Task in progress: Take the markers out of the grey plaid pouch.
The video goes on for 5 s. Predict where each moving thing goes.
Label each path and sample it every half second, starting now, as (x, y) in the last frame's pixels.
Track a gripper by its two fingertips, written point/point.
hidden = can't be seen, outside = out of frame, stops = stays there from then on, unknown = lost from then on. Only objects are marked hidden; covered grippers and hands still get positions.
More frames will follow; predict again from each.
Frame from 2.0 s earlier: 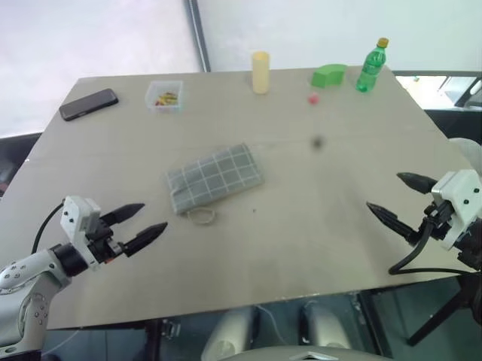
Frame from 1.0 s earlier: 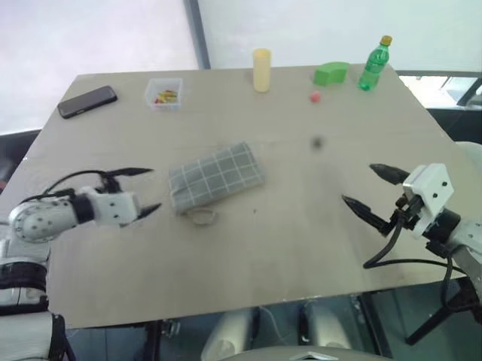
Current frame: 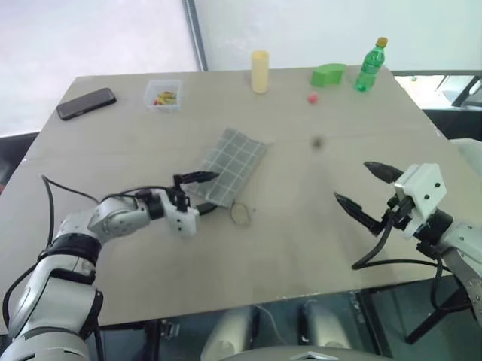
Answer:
grey plaid pouch: (228, 168) (228, 168) (228, 168) (233, 167) (234, 164) (244, 155) (273, 149) (277, 152) (282, 153) (273, 162) (270, 168)
left gripper: (219, 174)/(221, 203) (215, 188)/(220, 218) (206, 179)/(211, 208) (223, 174)/(225, 203) (218, 169)/(219, 188) (224, 166)/(223, 173) (239, 152)/(242, 158) (243, 156)/(246, 161) (246, 157)/(249, 162) (236, 166)/(239, 172) (232, 170)/(235, 175)
right gripper: (363, 163)/(334, 193) (330, 190)/(315, 234) (323, 188)/(309, 232) (317, 177)/(302, 221) (315, 176)/(298, 219) (312, 167)/(292, 206) (290, 155)/(265, 180) (269, 159)/(249, 175) (260, 162)/(256, 166) (315, 146)/(315, 151) (339, 146)/(340, 150)

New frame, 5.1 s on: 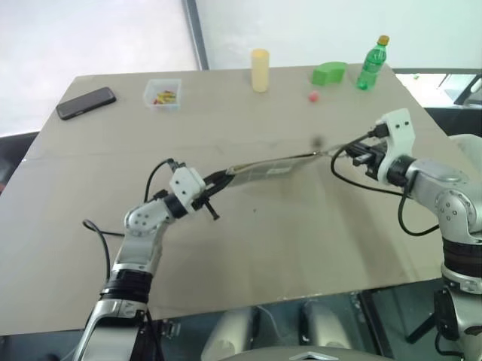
grey plaid pouch: (270, 168) (274, 171) (278, 173) (280, 174) (281, 176) (280, 175) (278, 174) (277, 173) (276, 170) stops
left gripper: (232, 170)/(235, 175) (234, 171)/(237, 177) (237, 172)/(240, 177) (241, 171)/(244, 176) (241, 175)/(244, 180) (242, 178)/(245, 184) (244, 179)/(247, 186) (247, 180)/(248, 188) (243, 178)/(245, 185) (239, 177)/(241, 184) (236, 177)/(238, 183)
right gripper: (343, 147)/(343, 150) (346, 152)/(343, 157) (344, 154)/(338, 161) (323, 155)/(321, 159) (296, 172)/(294, 176) (290, 173)/(287, 180) (281, 172)/(277, 182) (271, 172)/(266, 185) (295, 171)/(291, 182) (337, 171)/(336, 180) (367, 169)/(368, 178)

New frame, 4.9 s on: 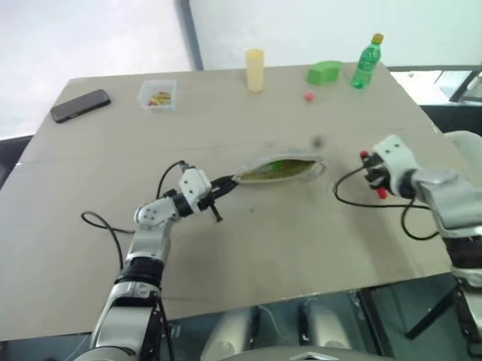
grey plaid pouch: (277, 168) (277, 169) (279, 170) (291, 193) (295, 198) (294, 192) (297, 196) (296, 192) (300, 192) stops
black marker with red cap: (374, 175) (367, 177) (364, 182) hidden hidden hidden (364, 182) stops
left gripper: (236, 176)/(239, 182) (235, 176)/(238, 181) (235, 174)/(238, 179) (249, 194)/(252, 199) (252, 199)/(255, 204) (254, 199)/(258, 204) (254, 201)/(258, 207) (254, 203)/(258, 210) (259, 202)/(263, 208) (261, 199)/(264, 205) (263, 197)/(266, 202)
right gripper: (370, 171)/(371, 178) (347, 154)/(337, 170) (323, 135)/(300, 160) (306, 169)/(288, 199) (301, 183)/(288, 209) (298, 182)/(288, 194) (292, 190)/(288, 200) (283, 190)/(282, 200) (287, 189)/(285, 199) (293, 188)/(292, 198) (300, 187)/(298, 198)

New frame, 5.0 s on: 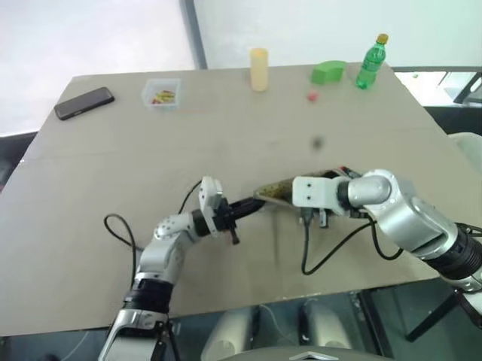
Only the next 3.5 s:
grey plaid pouch: (301, 190) (307, 182) (313, 175) (293, 165) (273, 159) (250, 164) (212, 173) (185, 183)
light green highlighter: hidden hidden hidden (330, 158) (389, 154) (385, 174) stops
left gripper: (263, 197)/(266, 202) (268, 186)/(271, 191) (273, 180)/(275, 187) (258, 177)/(260, 183) (236, 171)/(238, 177) (218, 183)/(220, 189) (183, 201)/(192, 212) (152, 220)/(169, 238)
right gripper: (300, 187)/(298, 198) (302, 180)/(301, 189) (303, 176)/(303, 183) (325, 158)/(326, 165) (387, 153)/(387, 159) (381, 170)/(383, 179) (374, 172)/(370, 187) (372, 175)/(352, 194)

